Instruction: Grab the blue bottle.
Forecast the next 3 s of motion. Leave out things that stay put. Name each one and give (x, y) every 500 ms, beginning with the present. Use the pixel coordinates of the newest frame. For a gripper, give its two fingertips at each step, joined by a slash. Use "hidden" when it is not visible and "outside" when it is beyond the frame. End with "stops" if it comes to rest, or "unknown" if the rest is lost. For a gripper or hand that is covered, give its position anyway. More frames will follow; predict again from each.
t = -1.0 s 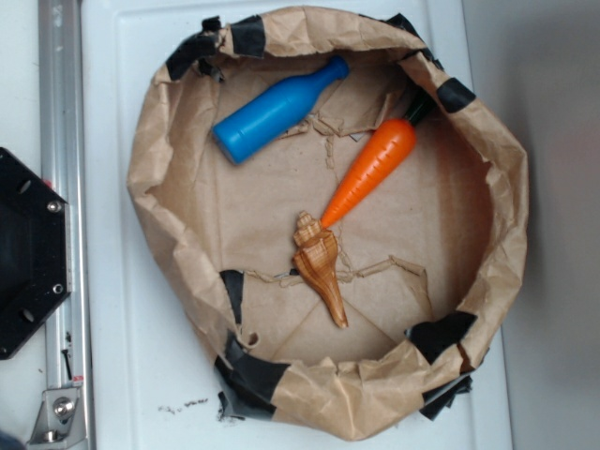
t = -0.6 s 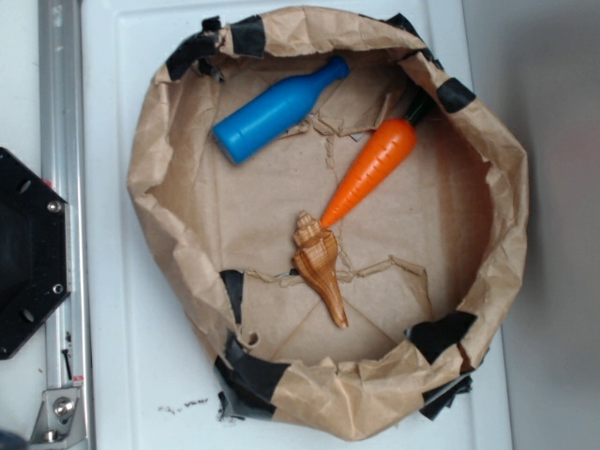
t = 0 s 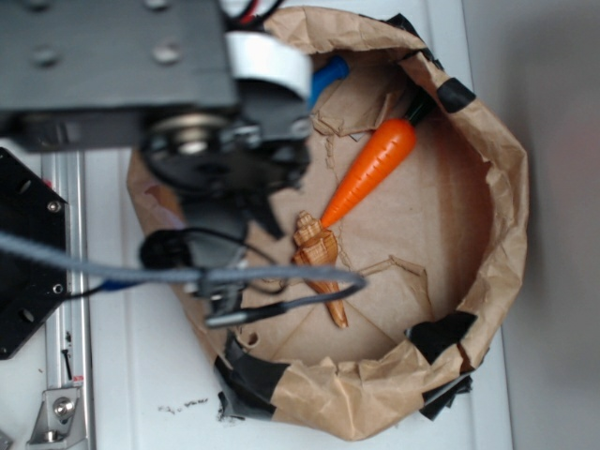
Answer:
blue plastic bottle: (276, 112) (276, 112) (276, 112) hidden hidden hidden (319, 180)
black robot gripper: (231, 221)/(231, 131) (285, 196)/(284, 122) (276, 141)/(268, 77) (285, 136)/(276, 83) (294, 131)/(283, 90) (325, 168)/(310, 113) (356, 204)/(337, 137)

